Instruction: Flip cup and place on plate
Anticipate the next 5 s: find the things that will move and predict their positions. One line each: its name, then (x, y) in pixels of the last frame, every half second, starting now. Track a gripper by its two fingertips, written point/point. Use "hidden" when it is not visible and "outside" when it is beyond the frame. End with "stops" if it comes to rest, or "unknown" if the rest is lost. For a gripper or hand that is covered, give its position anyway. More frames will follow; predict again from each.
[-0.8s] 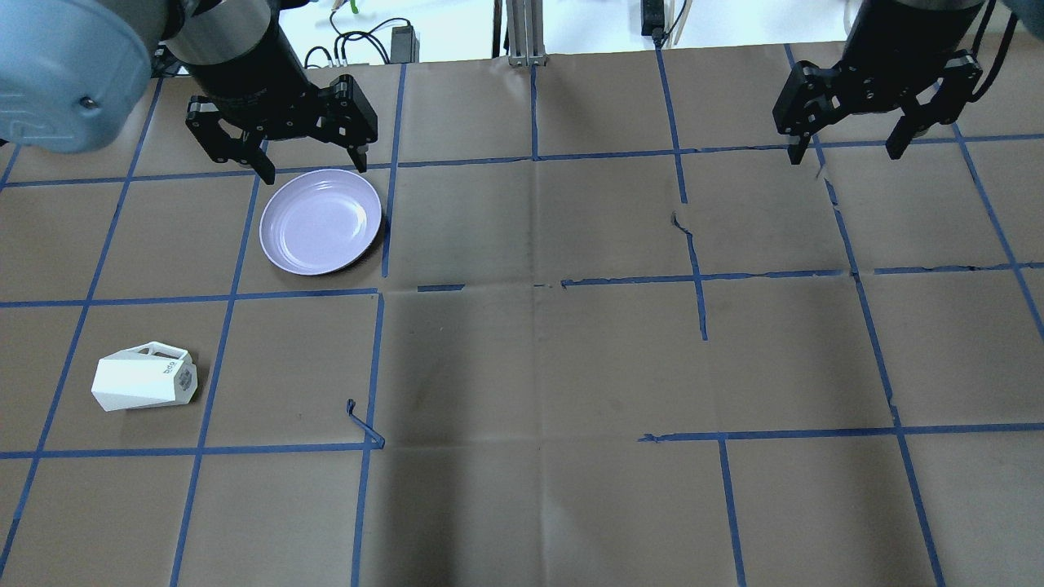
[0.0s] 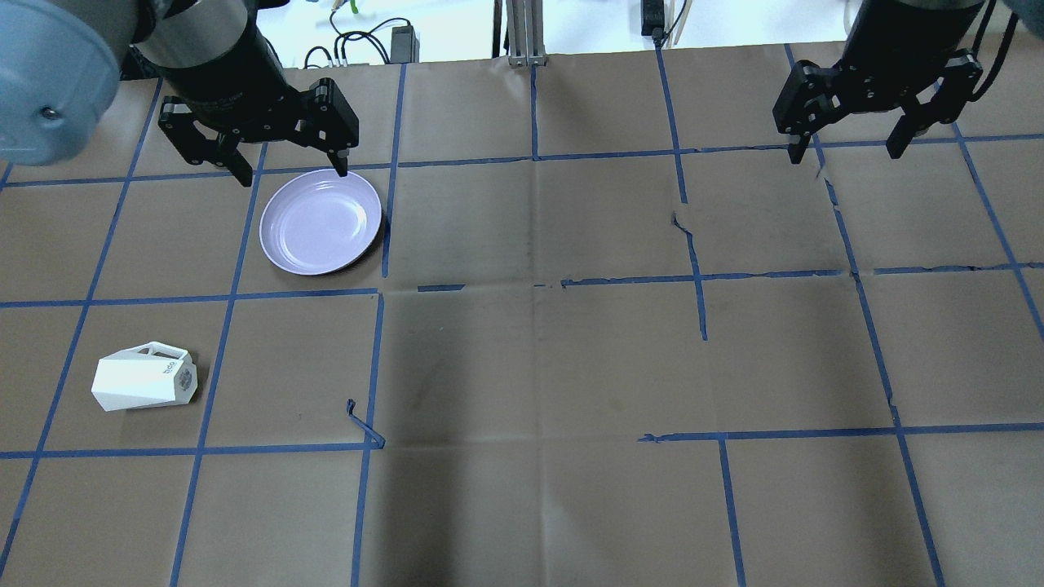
white faceted cup: (145, 378) (145, 378) (145, 378) (145, 378) (145, 378) (145, 378) (145, 378) (145, 378) (145, 378) (140, 376) (117, 368)
robot's left gripper: (254, 182)/(341, 173) (126, 196)/(215, 193) outside/(12, 255) outside outside (57, 382)/(62, 379) (104, 390)/(96, 385) (120, 393)/(105, 387) (125, 385)/(114, 380) (124, 381)/(122, 380) (104, 373)/(102, 372)

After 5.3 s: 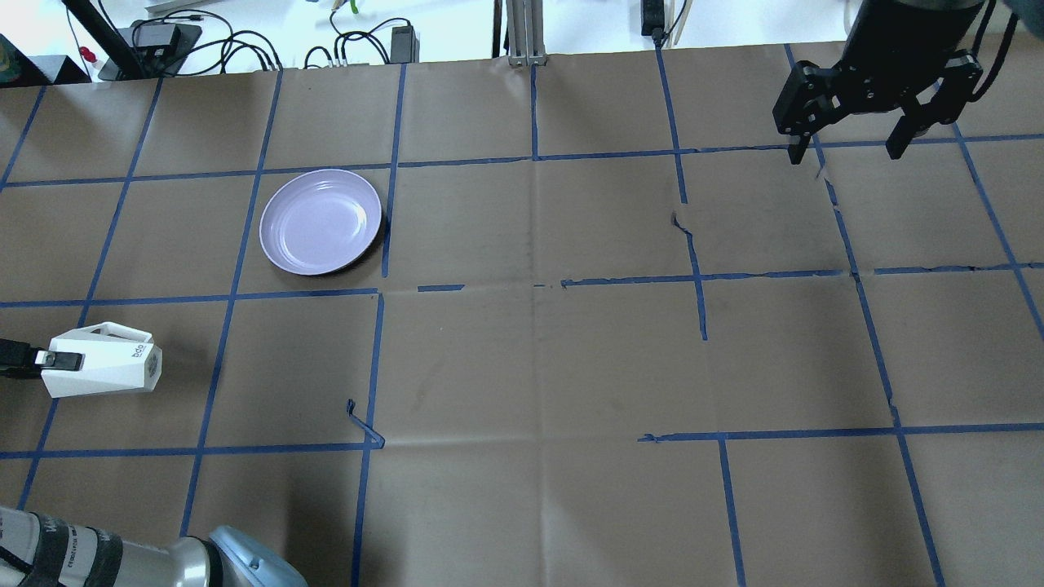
white faceted cup: (99, 362) (53, 325) (100, 260) (181, 194) (239, 168) (281, 169) (303, 183) (310, 201) stops
robot's left gripper: (80, 363)/(77, 361) (33, 322)/(31, 319) (103, 249)/(107, 246) (207, 180)/(214, 180) (253, 131)/(260, 131) (287, 135)/(292, 136) (324, 188)/(329, 189) (327, 200)/(332, 201) (297, 183)/(338, 191) (250, 163)/(318, 174) (272, 172)/(350, 177)

